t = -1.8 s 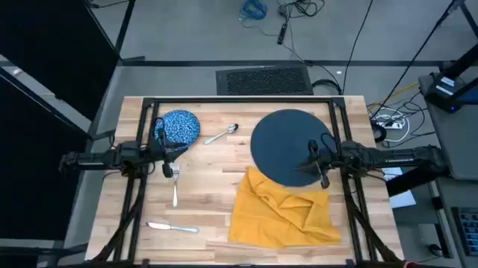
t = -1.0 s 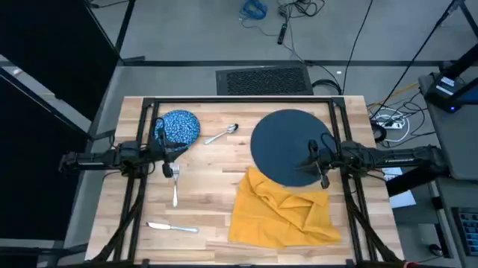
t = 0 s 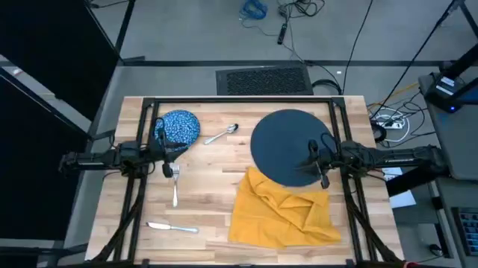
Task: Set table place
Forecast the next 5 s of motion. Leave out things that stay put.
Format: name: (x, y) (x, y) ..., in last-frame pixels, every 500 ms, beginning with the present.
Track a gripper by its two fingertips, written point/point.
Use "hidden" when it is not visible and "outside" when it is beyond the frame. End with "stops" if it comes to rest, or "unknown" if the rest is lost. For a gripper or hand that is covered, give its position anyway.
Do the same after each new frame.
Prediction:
left gripper: (188, 149)/(187, 144) (188, 149)/(187, 144) (188, 149)/(187, 144) (177, 128)/(175, 124) (163, 103)/(159, 98) (175, 100)/(170, 95) (177, 125)/(174, 120) (198, 142)/(195, 138) (218, 159)/(216, 155) (236, 176)/(235, 171) (245, 187)/(245, 182)
right gripper: (296, 169)/(297, 165) (296, 169)/(297, 165) (296, 169)/(297, 165) (302, 145)/(303, 141) (309, 116)/(312, 111) (291, 113)/(293, 107) (268, 133)/(269, 128) (264, 149)/(264, 144) (270, 154)/(271, 149) (278, 156)/(278, 151) (283, 158)/(284, 153)

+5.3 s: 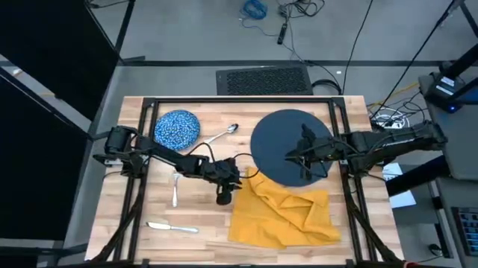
yellow cloth napkin: (281, 213) (281, 213) (258, 200) (237, 187) (229, 169) (220, 152) stops
round dark blue placemat: (293, 147) (293, 147) (293, 147) (293, 147) (293, 147) (293, 147) (293, 147) (292, 157) (292, 172) (292, 184) (289, 188)
left gripper: (242, 188)/(242, 183) (242, 188)/(242, 185) (226, 169)/(225, 167) (212, 150)/(211, 148) (207, 131)/(206, 129) (202, 112)/(201, 109) (202, 112)/(201, 109) (205, 115)/(202, 109) (215, 125)/(211, 119) (224, 137)/(221, 130) (233, 152)/(230, 144)
right gripper: (285, 159)/(285, 155) (284, 159)/(285, 155) (284, 157)/(285, 153) (284, 155)/(285, 151) (282, 154)/(282, 150) (279, 153)/(280, 148) (277, 157)/(277, 150) (279, 165)/(280, 159) (277, 184)/(276, 179) (275, 199)/(274, 194) (279, 199)/(277, 192)

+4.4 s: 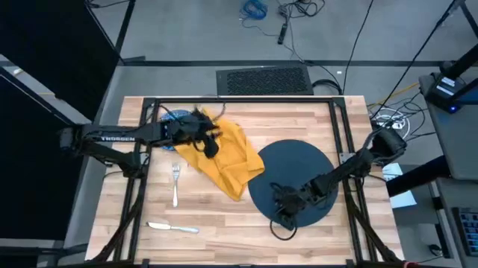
yellow cloth napkin: (220, 152) (218, 152) (216, 151) (215, 151) (215, 151) (214, 151) (211, 151) (208, 154) (206, 154) (200, 154) (198, 155)
round dark blue placemat: (293, 183) (289, 187) (286, 191) (284, 193) (284, 193) (282, 195) (274, 203) (260, 214) (254, 209) (240, 200) (238, 197)
left gripper: (223, 134)/(219, 127) (231, 149)/(228, 141) (240, 163)/(238, 155) (244, 182)/(243, 173) (247, 197)/(246, 191) (249, 203)/(248, 200) (239, 214)/(239, 212) (224, 224)/(225, 222) (220, 219)/(220, 216) (208, 213)/(209, 211) (207, 214)/(209, 210)
right gripper: (275, 199)/(273, 194) (278, 199)/(277, 193) (281, 199)/(280, 191) (280, 196)/(279, 187) (278, 183)/(278, 177) (280, 171)/(283, 167) (282, 165)/(285, 162) stops

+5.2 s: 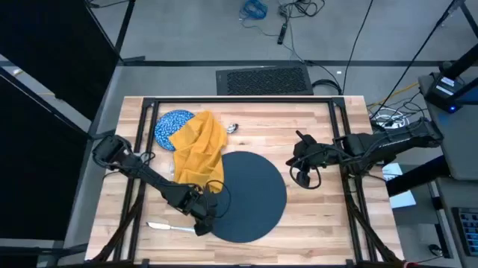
left gripper: (210, 216)/(212, 211) (210, 200)/(211, 194) (210, 184)/(211, 177) (202, 125)/(198, 119) (175, 100)/(168, 99) (167, 114)/(161, 112) (165, 139)/(158, 137) (170, 147)/(164, 145) (176, 149)/(170, 147) (186, 139)/(180, 137) (201, 137)/(197, 132)
right gripper: (285, 164)/(288, 161) (285, 160)/(287, 157) (284, 156)/(286, 153) (276, 153)/(278, 150) (264, 153)/(265, 146) (263, 159)/(264, 152) (263, 160)/(263, 152) (263, 162)/(262, 154) (262, 163)/(261, 156) (249, 162)/(249, 155) (234, 154)/(235, 148)

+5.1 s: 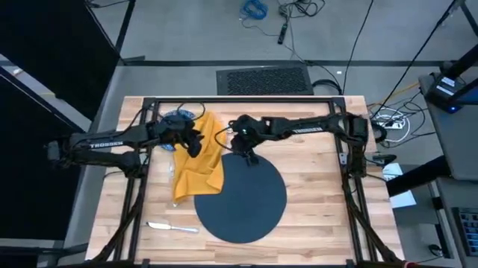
yellow cloth napkin: (198, 156) (198, 156) (198, 156) (198, 156) (203, 153) (230, 147) (264, 140) (297, 132) (294, 139) stops
left gripper: (205, 137)/(201, 132) (198, 134)/(194, 130) (190, 132)/(187, 127) (190, 132)/(187, 127) (191, 131)/(187, 126) stops
right gripper: (232, 153)/(232, 146) (226, 150)/(227, 143) (221, 148)/(221, 141) (221, 146)/(221, 143) (234, 134)/(234, 132) (270, 122)/(270, 120) (304, 116)/(304, 114) (332, 105)/(332, 103) (305, 121)/(305, 118) (298, 125)/(299, 120) (278, 132)/(280, 127)

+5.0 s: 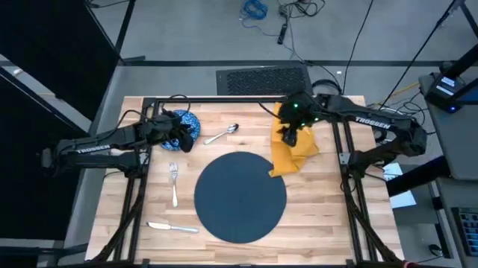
blue speckled plate: (177, 130) (177, 130) (177, 130) (177, 130) (177, 130) (177, 130) (183, 134) (188, 137) stops
left gripper: (194, 129)/(190, 124) (197, 141)/(194, 136) (169, 135)/(162, 132) (164, 131)/(157, 129) (171, 136)/(165, 134) (179, 141)/(173, 140) (184, 147)/(179, 146) (186, 152)/(181, 150) (177, 148)/(171, 146) (167, 143)/(161, 141) (159, 140)/(153, 138)
right gripper: (278, 132)/(280, 127) (242, 140)/(244, 131) (232, 132)/(235, 124) (217, 126)/(220, 119) (217, 118)/(220, 112) (218, 111)/(221, 104) (222, 106)/(224, 100) (223, 105)/(226, 98) (220, 111)/(223, 105) (216, 118)/(220, 113) (214, 123)/(217, 118)

